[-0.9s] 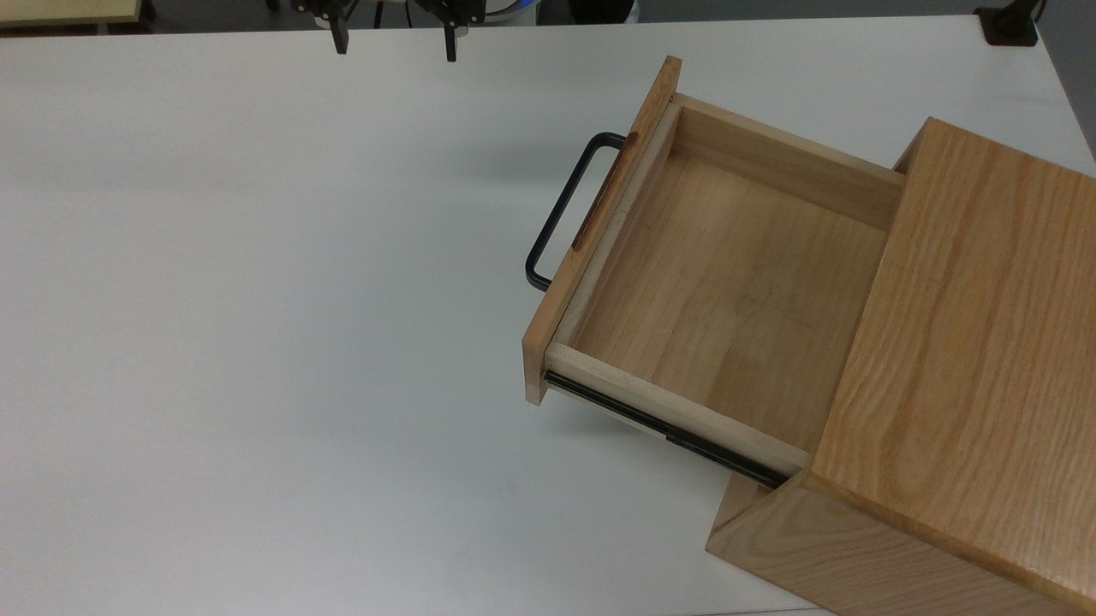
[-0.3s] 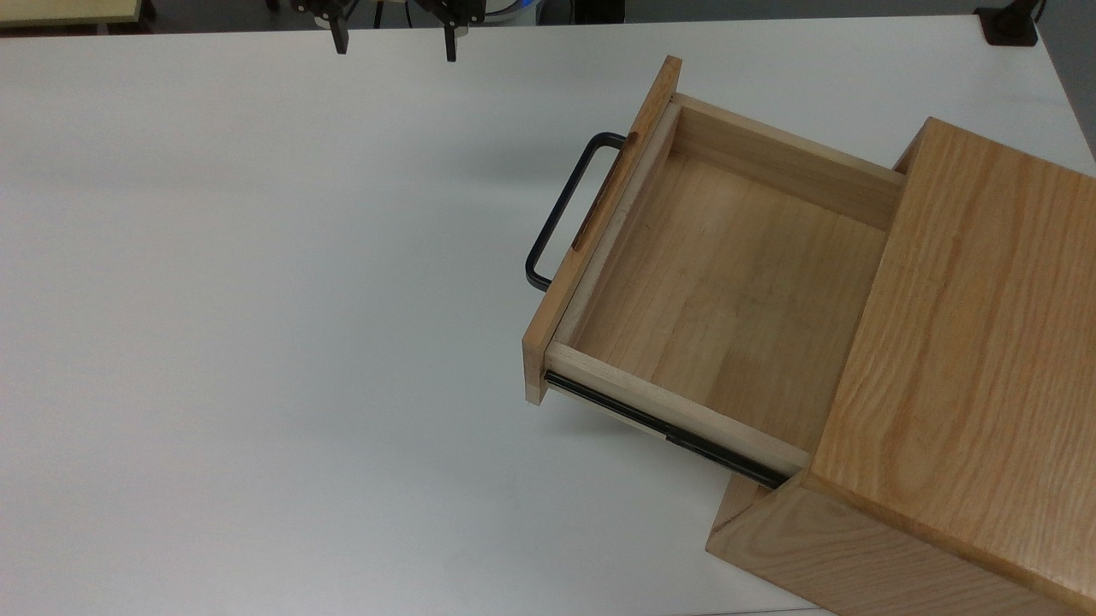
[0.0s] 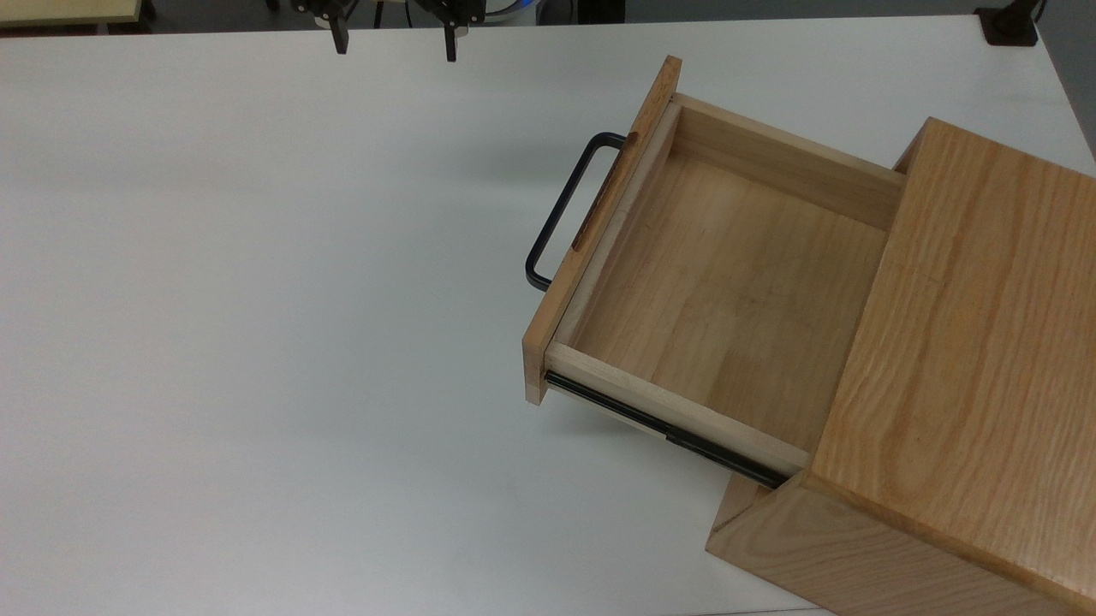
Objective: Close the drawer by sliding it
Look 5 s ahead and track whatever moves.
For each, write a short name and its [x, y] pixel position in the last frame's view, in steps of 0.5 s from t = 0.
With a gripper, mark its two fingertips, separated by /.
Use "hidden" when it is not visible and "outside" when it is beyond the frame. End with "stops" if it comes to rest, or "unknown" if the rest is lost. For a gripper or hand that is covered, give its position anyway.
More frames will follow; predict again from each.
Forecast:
wooden drawer with black handle: [726, 277] [726, 277] [726, 277] [726, 277] [734, 280] [757, 289] [842, 323] [928, 357] [963, 371] stops
gripper: [350, 53]/[449, 61] [350, 54]/[448, 62] [363, 66]/[451, 73] [425, 163]/[432, 165] [513, 238]/[514, 238] [563, 253]/[563, 253] [645, 276]/[646, 276] [735, 316]/[736, 316] [765, 332]/[766, 332] [771, 335]/[772, 336] [699, 283]/[700, 284]

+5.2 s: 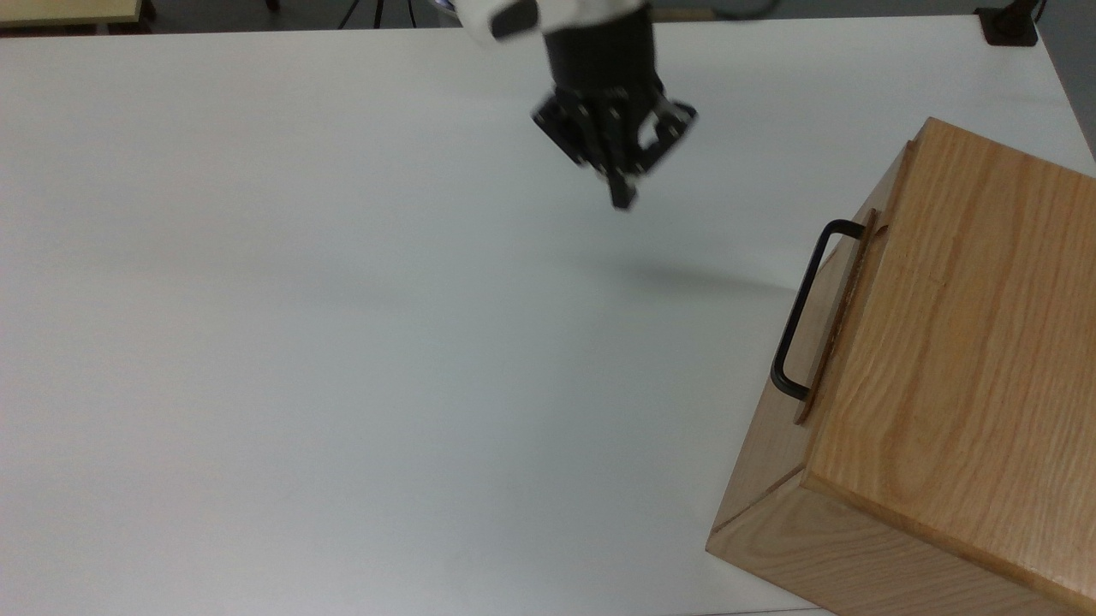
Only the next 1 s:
gripper: [628, 208]/[629, 208] [484, 35]/[485, 35] [419, 40]/[442, 42]

